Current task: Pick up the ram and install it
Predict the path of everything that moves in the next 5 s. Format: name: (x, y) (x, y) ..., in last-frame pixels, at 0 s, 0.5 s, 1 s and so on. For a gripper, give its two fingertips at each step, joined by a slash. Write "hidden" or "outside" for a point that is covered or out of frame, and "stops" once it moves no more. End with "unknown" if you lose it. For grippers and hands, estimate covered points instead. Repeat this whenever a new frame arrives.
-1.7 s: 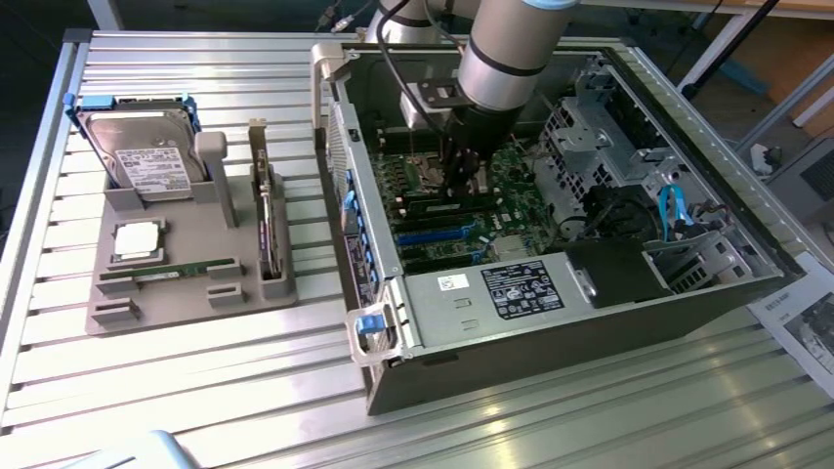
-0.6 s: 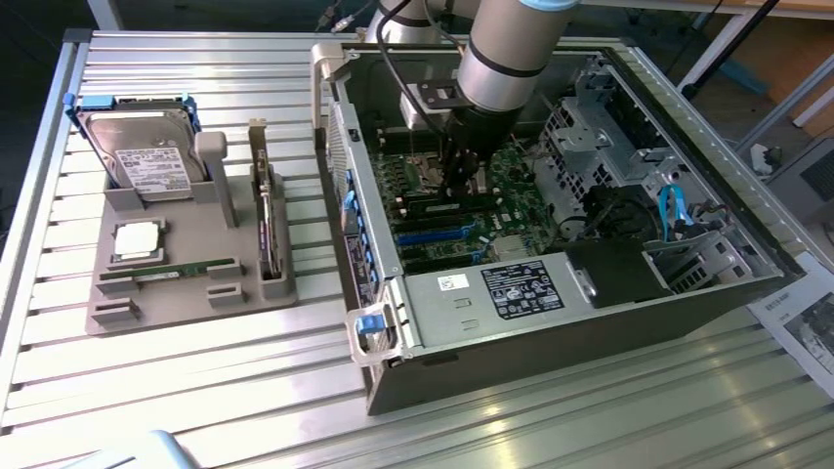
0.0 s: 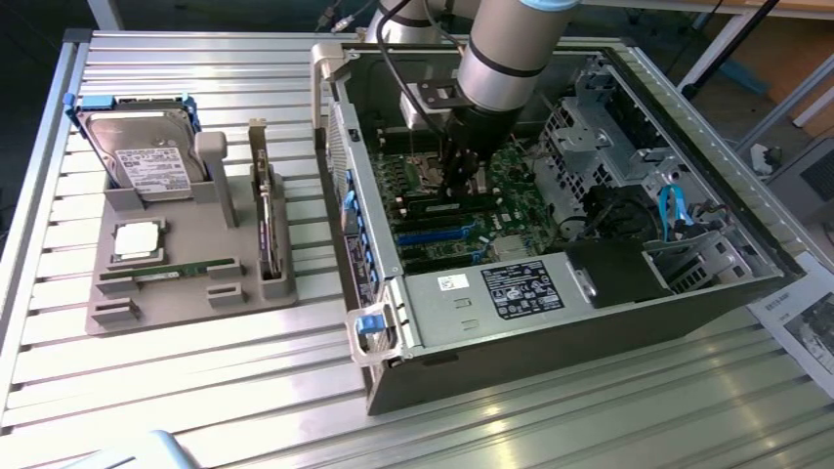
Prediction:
black robot gripper: (444, 197)/(444, 193) (444, 194)/(444, 190) (443, 191)/(443, 187) (442, 188)/(442, 184) (435, 189)/(435, 185) (428, 190)/(428, 186) (421, 191)/(421, 187) (414, 193)/(414, 189) stops

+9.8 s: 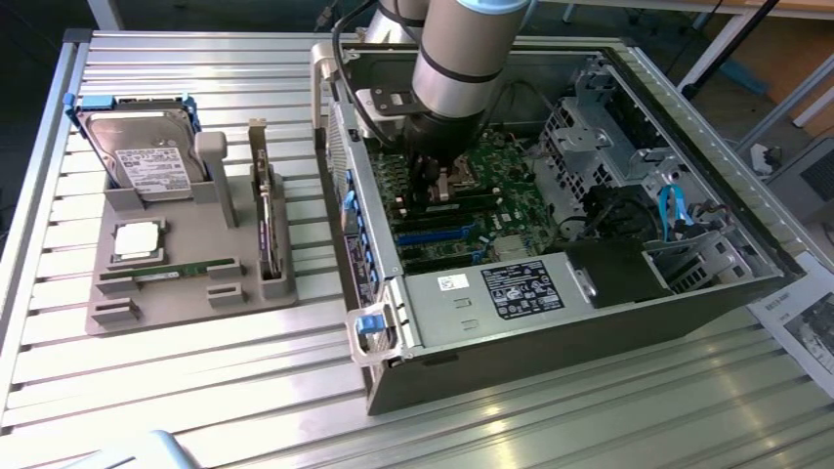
black robot gripper: (409, 201)/(409, 197) (409, 201)/(409, 197) (409, 201)/(409, 197) (409, 202)/(409, 198) (409, 203)/(409, 199) (409, 203)/(409, 199) (411, 198)/(411, 194) (413, 192)/(413, 188) (415, 184)/(415, 180) (416, 176)/(416, 172) (418, 168)/(418, 164)

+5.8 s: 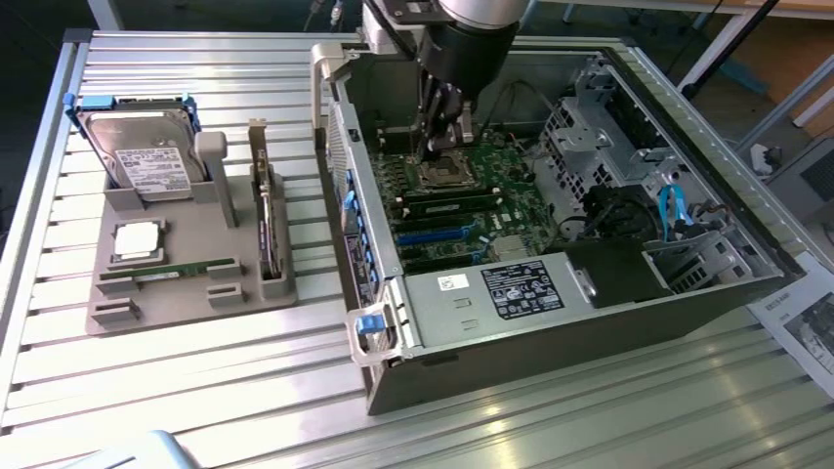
black robot gripper: (421, 158)/(421, 154) (422, 153)/(422, 149) (429, 151)/(429, 147) (447, 150)/(447, 146) (467, 149)/(467, 145) (482, 148)/(482, 144) (490, 144)/(490, 140) (497, 141)/(497, 137) (505, 137)/(505, 133) (512, 134)/(512, 130) (517, 125)/(517, 121)

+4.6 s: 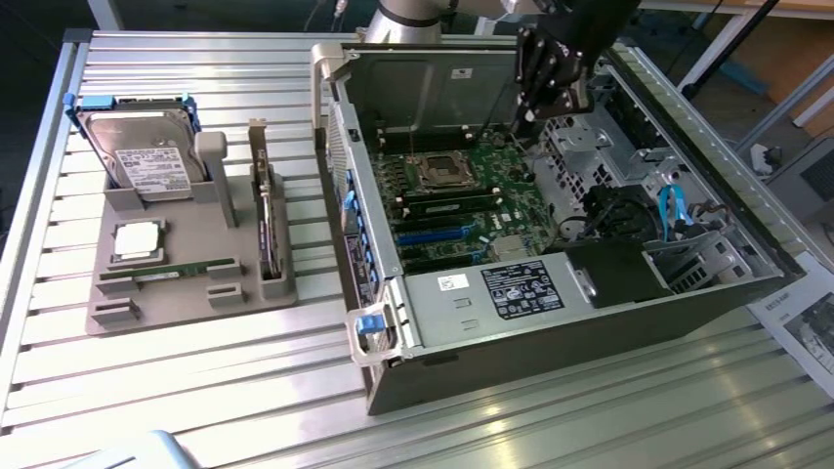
black robot gripper: (513, 133)/(513, 129) (518, 123)/(518, 119) (520, 119)/(520, 115) (520, 119)/(520, 115) (521, 119)/(521, 115) (523, 119)/(523, 116) (524, 120)/(524, 116) (526, 120)/(527, 116) stops

